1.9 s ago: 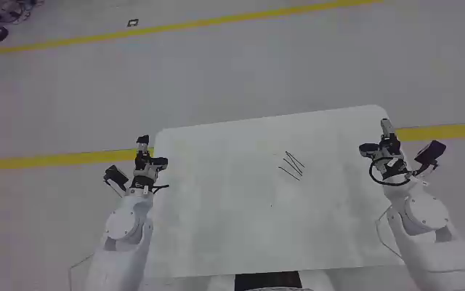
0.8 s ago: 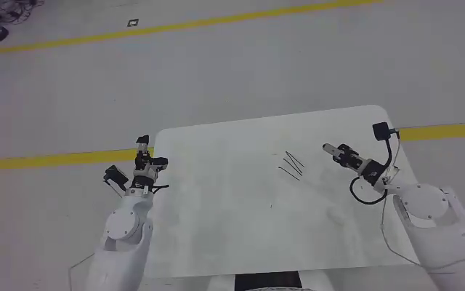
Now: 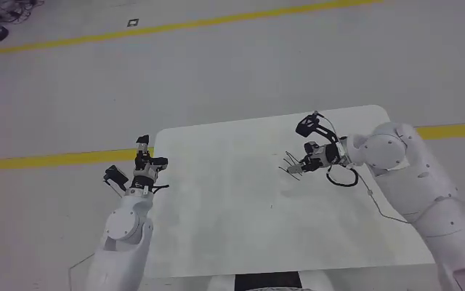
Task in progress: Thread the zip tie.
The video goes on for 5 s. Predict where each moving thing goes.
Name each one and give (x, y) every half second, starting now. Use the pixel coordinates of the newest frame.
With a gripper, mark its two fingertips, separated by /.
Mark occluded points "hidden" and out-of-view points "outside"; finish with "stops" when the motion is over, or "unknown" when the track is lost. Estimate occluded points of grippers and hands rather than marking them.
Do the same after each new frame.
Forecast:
right gripper: (288, 171)/(305, 152) (286, 174)/(303, 153) (285, 176)/(300, 155) (283, 180)/(298, 157) (280, 186)/(293, 163) (281, 189)/(292, 168) (284, 187)/(294, 171) (281, 186)/(289, 173) (280, 183)/(288, 171) (281, 179)/(288, 169) (282, 179)/(287, 168)

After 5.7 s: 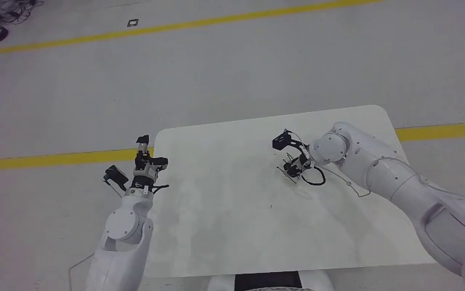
black zip tie: (287, 175) (287, 175) (287, 174) (287, 174) (287, 167) (280, 167) (276, 171) (273, 162) (273, 155) (268, 154) (263, 155)
left gripper: (144, 137)/(165, 162) (144, 137)/(165, 162) (144, 137)/(165, 162) (144, 137)/(165, 162) (144, 137)/(165, 162) (144, 137)/(165, 162) (144, 137)/(165, 162) (161, 141)/(181, 166) (176, 143)/(195, 168) (195, 138)/(212, 164) (211, 134)/(227, 160)
right gripper: (283, 178)/(286, 168) (284, 178)/(285, 168) (284, 178)/(285, 169) (285, 176)/(285, 169) (285, 167)/(284, 162) (278, 164)/(279, 165) (274, 164)/(275, 171) (273, 158)/(274, 162) (273, 153)/(274, 155) (268, 152)/(269, 155) (263, 153)/(264, 155)

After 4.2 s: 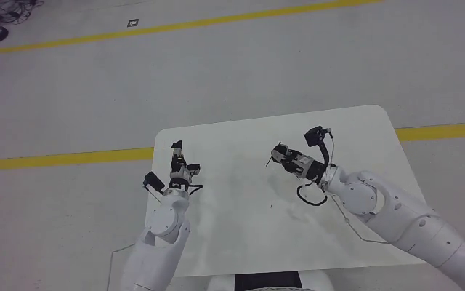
black zip tie: (273, 154) (264, 154) (262, 155) (265, 151) (264, 152) (262, 154) stops
left gripper: (178, 143)/(198, 168) (206, 135)/(222, 161) (214, 133)/(230, 159) (237, 142)/(247, 161) (245, 144)/(255, 164) (246, 150)/(258, 168) (247, 150)/(258, 168) (250, 151)/(259, 167) (254, 154)/(260, 166) (256, 158)/(260, 166) (257, 160)/(261, 167)
right gripper: (273, 152)/(274, 155) (264, 153)/(266, 155) (262, 153)/(262, 156) (266, 149)/(266, 154) (265, 151)/(265, 154) (263, 151)/(263, 156) stops

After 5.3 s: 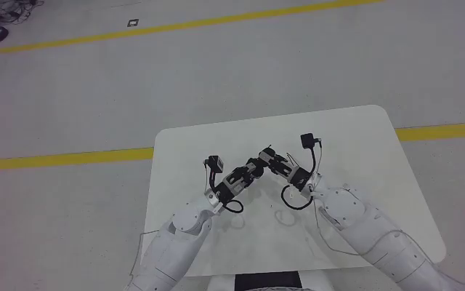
black zip tie: (261, 156) (261, 156) (261, 156) (262, 156) (261, 157) (261, 157) (258, 157) (256, 159) (252, 162) (248, 170) (252, 181)
left gripper: (256, 160)/(260, 167) (256, 159)/(260, 167) (256, 158)/(260, 167) (256, 156)/(260, 167) (255, 158)/(259, 166) (253, 159)/(258, 166) (250, 159)/(255, 165) (248, 161)/(253, 167) (245, 164)/(249, 170) (241, 172)/(245, 178) (244, 181)/(247, 188)
right gripper: (261, 154)/(262, 158) (261, 154)/(262, 158) (262, 154)/(262, 158) (262, 154)/(262, 158) (261, 154)/(262, 158) (260, 155)/(262, 159) (260, 152)/(264, 161) (272, 147)/(275, 162) (279, 145)/(276, 162) (282, 157)/(274, 173) (286, 167)/(273, 184)

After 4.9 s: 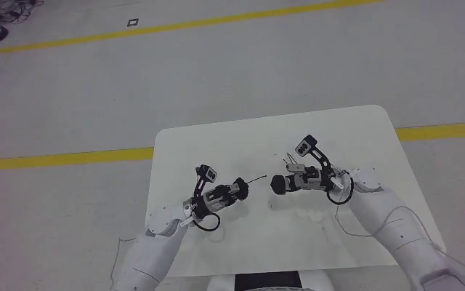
right gripper: (286, 167)/(273, 185) (286, 167)/(270, 183) (279, 170)/(269, 183) (273, 173)/(268, 183) (268, 176)/(267, 183) (267, 175)/(267, 182) (267, 174)/(267, 181) stops

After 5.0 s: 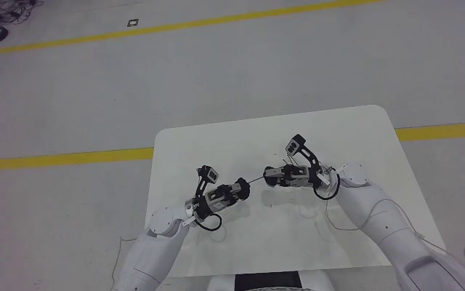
right gripper: (264, 172)/(265, 178) (265, 172)/(266, 177) (266, 173)/(267, 178) (264, 176)/(264, 181) (260, 178)/(261, 183) (260, 178)/(260, 183) (260, 177)/(261, 182) (260, 178)/(260, 183) stops

